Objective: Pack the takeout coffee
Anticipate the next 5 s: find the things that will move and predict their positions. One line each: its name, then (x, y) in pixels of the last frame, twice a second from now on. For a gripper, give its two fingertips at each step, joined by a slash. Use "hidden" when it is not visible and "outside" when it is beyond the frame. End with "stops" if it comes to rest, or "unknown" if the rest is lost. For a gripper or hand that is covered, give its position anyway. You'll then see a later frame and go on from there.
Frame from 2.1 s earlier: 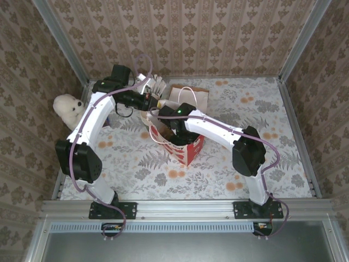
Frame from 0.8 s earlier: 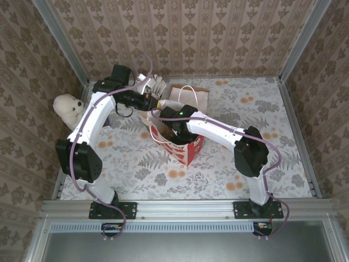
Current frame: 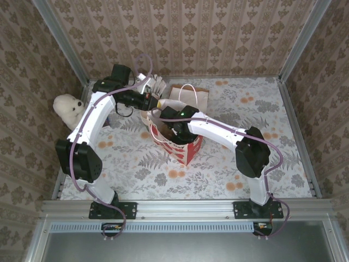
robot's right gripper: (179, 149)/(192, 139) (179, 149)/(192, 139) (179, 149)/(192, 139) (179, 149)/(192, 139) (179, 149)/(192, 139) (178, 148)/(191, 139) (178, 148)/(191, 138) (177, 147)/(193, 136) (171, 139)/(188, 127) (165, 128)/(181, 115) (165, 121)/(182, 108)

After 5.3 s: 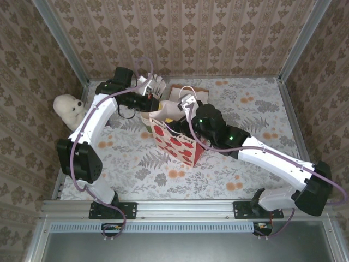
red and white paper bag: (178, 133) (178, 133) (178, 132) (177, 131) (176, 131) (174, 130) (173, 132) (164, 134) stops
robot's left gripper: (161, 108)/(161, 108) (161, 108)/(161, 108) (161, 108)/(161, 108) (161, 108)/(161, 108) (154, 107)/(162, 106) (124, 92)/(141, 90) (118, 94)/(133, 89) (126, 87)/(134, 83) (134, 84)/(139, 82) (135, 87)/(139, 85) (134, 87)/(138, 85)
robot's right gripper: (168, 119)/(186, 106) (174, 112)/(195, 102) (209, 123)/(224, 126) (201, 129)/(209, 131) (204, 125)/(204, 125) (201, 119)/(202, 119) (204, 114)/(204, 113) (186, 116)/(193, 114) (199, 105)/(221, 103) stops

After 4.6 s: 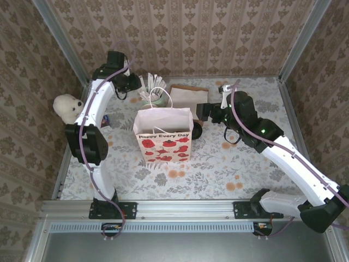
paper-wrapped straw: (145, 87) (144, 87) (143, 87) (131, 83) (118, 78) (122, 89) (129, 109) (134, 126) (151, 132) (175, 132) (177, 133)
robot's left gripper: (134, 87)/(139, 85) (134, 86)/(137, 85) (135, 86)/(136, 85) (133, 79)/(133, 79) (115, 65)/(115, 65) (106, 79)/(106, 79) (118, 100)/(118, 100) (126, 114)/(126, 114) (146, 123)/(146, 123) (161, 120)/(172, 124) (128, 105)/(147, 108)
robot's right gripper: (200, 105)/(221, 104) (200, 106)/(221, 104) (199, 106)/(220, 105) (199, 105)/(220, 104) (196, 104)/(217, 102) (195, 99)/(216, 98) (195, 99)/(216, 98) (195, 100)/(215, 98) (193, 111)/(212, 107) (204, 111)/(222, 111) (207, 110)/(224, 116)

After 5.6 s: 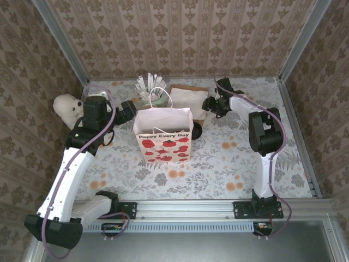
white paper napkin: (189, 104) (189, 104) (195, 99) (202, 94) (194, 97) (183, 101) (173, 103) (168, 98) (167, 102) (165, 105) (164, 107)
robot's left gripper: (111, 113)/(130, 106) (111, 113)/(130, 105) (110, 113)/(129, 105) (114, 100)/(132, 98) (134, 79)/(149, 91) (161, 83)/(166, 105) (170, 90)/(168, 111) (169, 95)/(169, 99) (162, 97)/(162, 97) (160, 101)/(160, 101) (161, 102)/(161, 102)
robot's right gripper: (205, 108)/(213, 112) (201, 105)/(206, 107) (203, 103)/(203, 103) (204, 86)/(204, 86) (203, 78)/(204, 78) (187, 84)/(187, 84) (168, 89)/(168, 88) (166, 88)/(166, 87) (181, 90)/(193, 66) (174, 110)/(178, 89) (164, 105)/(164, 101)

